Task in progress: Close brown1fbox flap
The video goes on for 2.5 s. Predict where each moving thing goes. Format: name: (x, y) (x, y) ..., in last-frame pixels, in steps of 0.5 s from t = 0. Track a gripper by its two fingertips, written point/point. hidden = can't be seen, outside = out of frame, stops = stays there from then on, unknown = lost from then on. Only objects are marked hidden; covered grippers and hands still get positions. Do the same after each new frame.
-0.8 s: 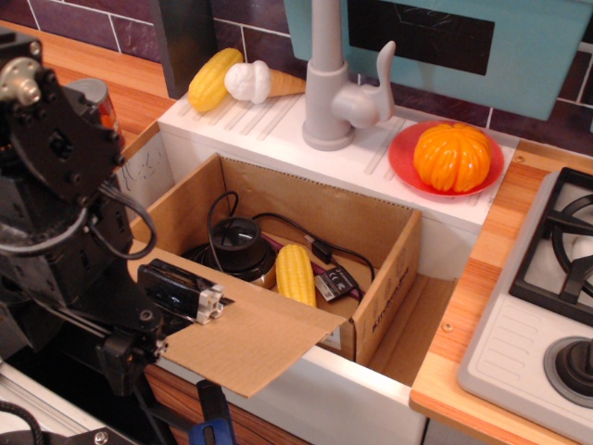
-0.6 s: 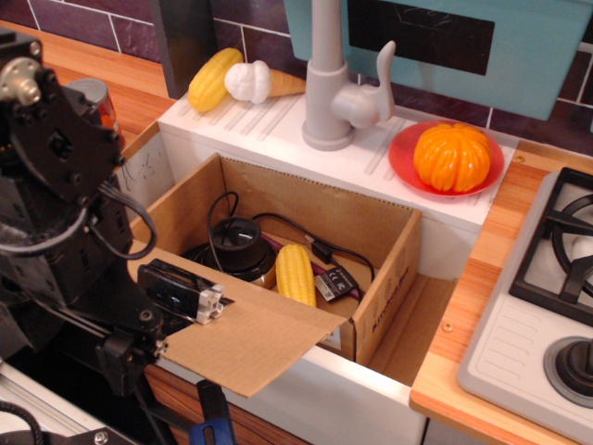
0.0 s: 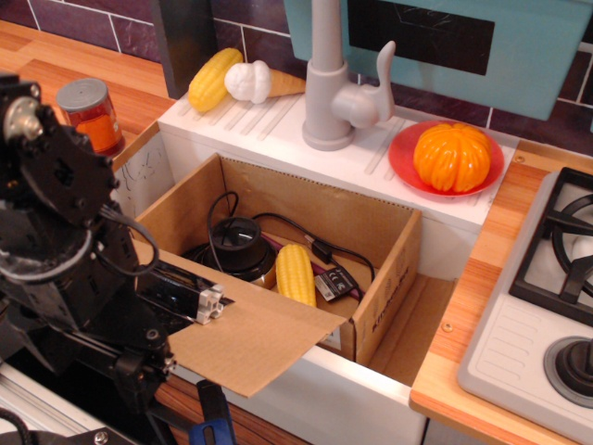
brown cardboard box flap: (193, 308) (199, 287) (221, 239) (253, 205) (271, 225) (271, 223)
black robot gripper: (57, 374)/(137, 413) (81, 344)/(154, 382) (133, 248)/(200, 284) (192, 162)/(253, 196) (260, 176)/(317, 200) (268, 190)/(326, 213)

